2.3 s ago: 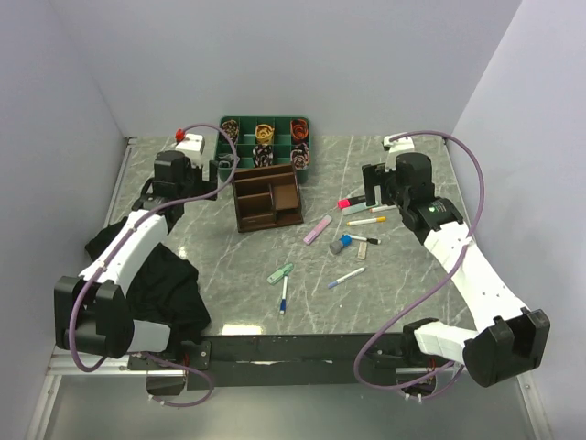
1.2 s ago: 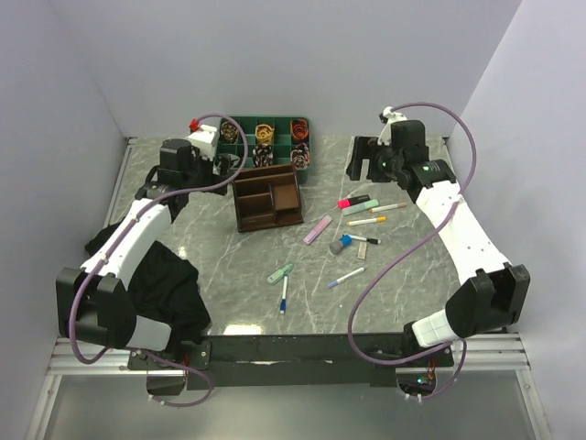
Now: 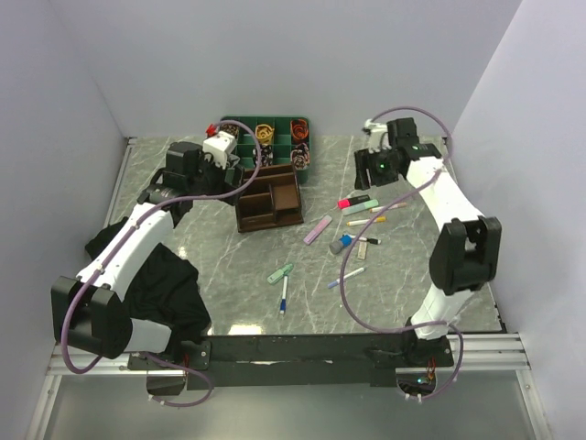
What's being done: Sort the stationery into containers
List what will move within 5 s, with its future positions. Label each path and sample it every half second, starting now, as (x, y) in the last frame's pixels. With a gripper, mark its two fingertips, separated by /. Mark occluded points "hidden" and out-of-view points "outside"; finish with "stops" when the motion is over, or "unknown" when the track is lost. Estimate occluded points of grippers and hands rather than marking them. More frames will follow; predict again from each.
black highlighter with pink cap: (353, 201) (353, 201) (353, 201) (353, 201) (353, 201) (353, 202) (353, 202) (343, 186) (303, 175) (271, 177) (258, 175)
robot's left gripper: (217, 174)/(244, 188) (214, 174)/(241, 189) (208, 176)/(236, 190) (207, 179)/(235, 192) (207, 179)/(235, 192) (207, 179)/(234, 193) (207, 180)/(234, 193) (213, 166)/(241, 178) (201, 162)/(232, 169) (154, 175)/(187, 171) (155, 183)/(188, 178)
robot's right gripper: (355, 187)/(371, 183) (360, 194)/(363, 175) (349, 203)/(345, 190) (347, 206)/(344, 196) (346, 209)/(344, 199) (346, 209)/(344, 199) (344, 204)/(343, 201) (336, 189)/(337, 183) (303, 176)/(308, 171) (255, 172)/(261, 168) (250, 167)/(258, 164)

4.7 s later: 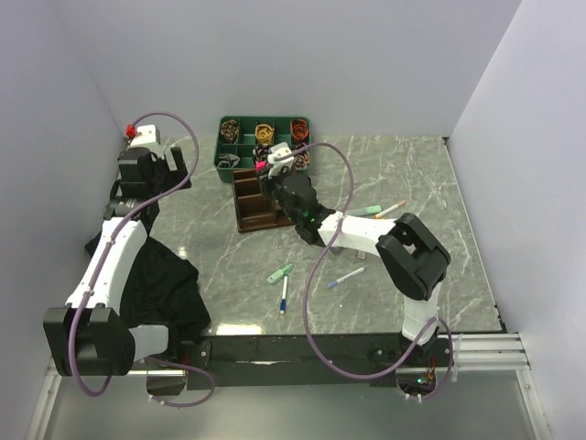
black highlighter with pink cap: (265, 176) (255, 174) (254, 178) (254, 184) (254, 190) (252, 196) stops
lilac highlighter: hidden hidden hidden hidden hidden (317, 229) hidden (317, 229) (317, 229) hidden (271, 185)
robot's left gripper: (151, 176)/(185, 171) (155, 187)/(187, 181) (153, 188)/(185, 182) (154, 191)/(186, 185) (154, 186)/(186, 180) (160, 185)/(191, 181) (154, 185)/(186, 180) (150, 189)/(181, 182) (151, 191)/(182, 184) (152, 191)/(182, 184) (153, 183)/(183, 176)
robot's right gripper: (257, 172)/(264, 169) (248, 169)/(255, 167) (248, 172)/(255, 170) (250, 178)/(258, 175) (254, 178)/(271, 172) (315, 203)/(321, 184) (315, 244)/(307, 232) (312, 244)/(304, 236) (315, 240)/(309, 233) (313, 242)/(312, 241) (271, 187)/(271, 182)

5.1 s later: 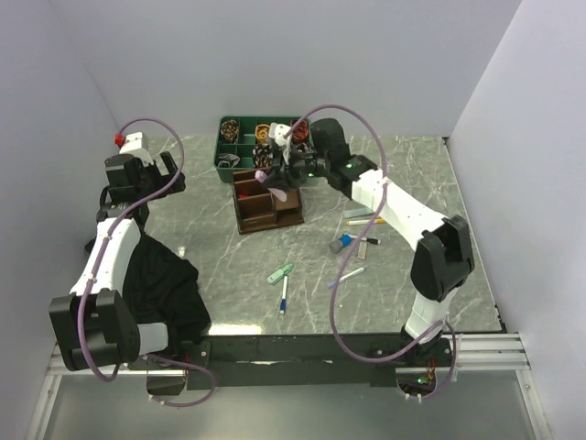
lilac highlighter: (271, 185) (251, 176) (250, 177) (251, 186) (249, 193) (249, 193) (249, 193) hidden (249, 193) stops
robot's left gripper: (153, 182)/(183, 175) (153, 184)/(183, 177) (153, 184)/(183, 177) (154, 184)/(183, 176) (151, 175)/(181, 167) (156, 171)/(185, 165) (308, 141)/(323, 164) (346, 175)/(356, 192) (360, 191)/(369, 210) (355, 200)/(362, 216) (355, 203)/(361, 220)
robot's right gripper: (261, 183)/(263, 178) (243, 172)/(244, 167) (242, 178)/(243, 172) (245, 187)/(246, 177) (261, 177)/(263, 163) (344, 209)/(345, 199) (383, 170)/(394, 169) (411, 185)/(425, 187) (408, 196)/(421, 199) (405, 195)/(417, 199) (405, 196)/(416, 200)

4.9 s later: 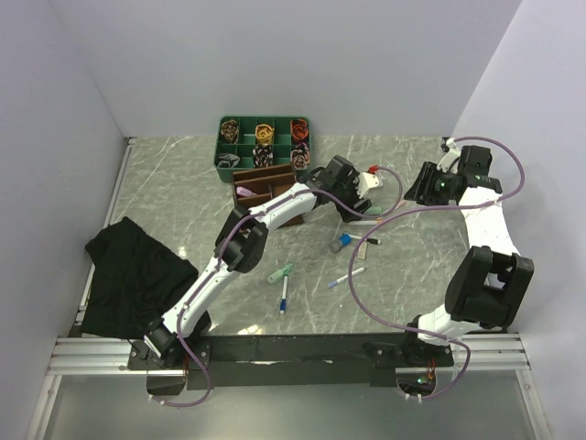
mint green highlighter: (363, 211) (363, 211) (345, 158) (344, 157) (346, 163) (331, 148) (274, 165) (258, 176) (255, 184) hidden (250, 190)
robot's left gripper: (354, 201)/(361, 220) (359, 213)/(360, 215) (334, 163)/(335, 164) (343, 171)/(343, 172) (343, 171)/(343, 172) (303, 143)/(317, 157) (163, 142)/(196, 146) (148, 157)/(184, 160) (149, 160)/(184, 163) (150, 161)/(185, 163) (159, 156)/(194, 161)
robot's right gripper: (405, 196)/(417, 200) (404, 199)/(413, 202) (387, 182)/(394, 186) (356, 156)/(360, 155) (353, 153)/(354, 153) (340, 133)/(342, 130) (266, 167)/(267, 162) (253, 179)/(254, 173) (252, 189)/(252, 184) (244, 190)/(246, 172) (256, 190)/(264, 172)

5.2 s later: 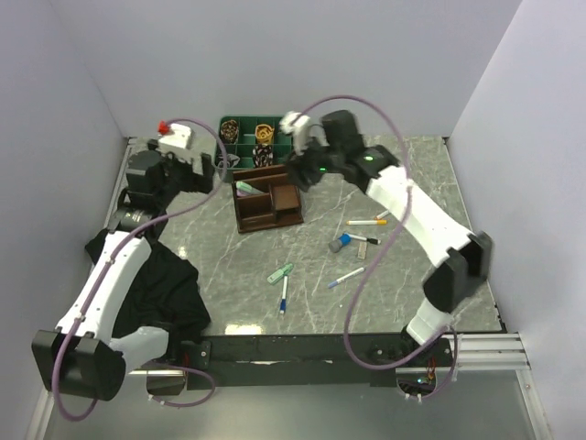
white marker with yellow cap: (367, 222) (367, 222) (367, 222) (367, 222) (367, 222) (367, 222) (367, 222) (367, 222) (365, 223) (353, 194) (349, 167)
robot's left gripper: (181, 159)/(215, 168) (240, 184)/(263, 205) (240, 164)/(265, 185) (232, 157)/(257, 179) (282, 143)/(301, 169) (354, 174)/(360, 197) (369, 197)/(372, 220) (362, 213)/(363, 231) (359, 223)/(359, 227) (339, 210)/(340, 212) (343, 172)/(343, 173)
robot's right gripper: (285, 181)/(296, 165) (350, 195)/(362, 188) (368, 207)/(377, 203) (371, 208)/(373, 200) (380, 197)/(385, 192) (399, 204)/(406, 201) (402, 208)/(409, 205) (405, 211)/(411, 209) (404, 211)/(410, 210) (399, 204)/(404, 203) (386, 172)/(389, 177)

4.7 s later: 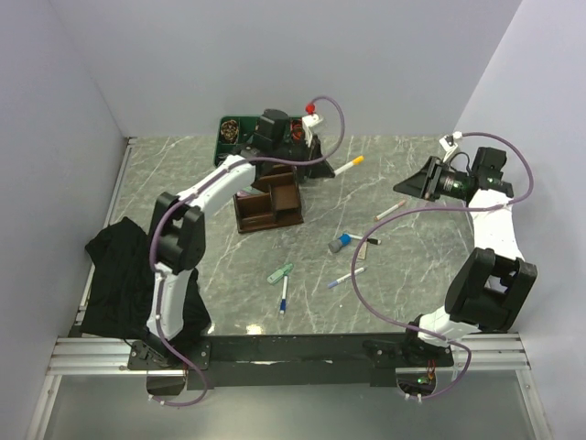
white marker with yellow cap: (344, 168) (353, 167) (353, 165) (351, 165) (332, 154) (283, 183) (269, 187) (257, 190) (253, 201) (253, 206) (254, 207)
robot's left gripper: (335, 175)/(336, 176) (344, 174)/(345, 175) (344, 171)/(345, 172) (344, 172)/(345, 173) (300, 150)/(313, 166) (168, 147)/(201, 155) (151, 163)/(185, 168) (152, 166)/(185, 170) stops
robot's right gripper: (394, 187)/(397, 188) (378, 155)/(379, 158) (366, 157)/(368, 160) (360, 150)/(361, 151) (345, 137)/(346, 137) (277, 183)/(278, 180) (262, 193)/(263, 190) (249, 185)/(249, 182) (244, 197)/(244, 194) (249, 204)/(249, 199) (249, 209)/(250, 196)

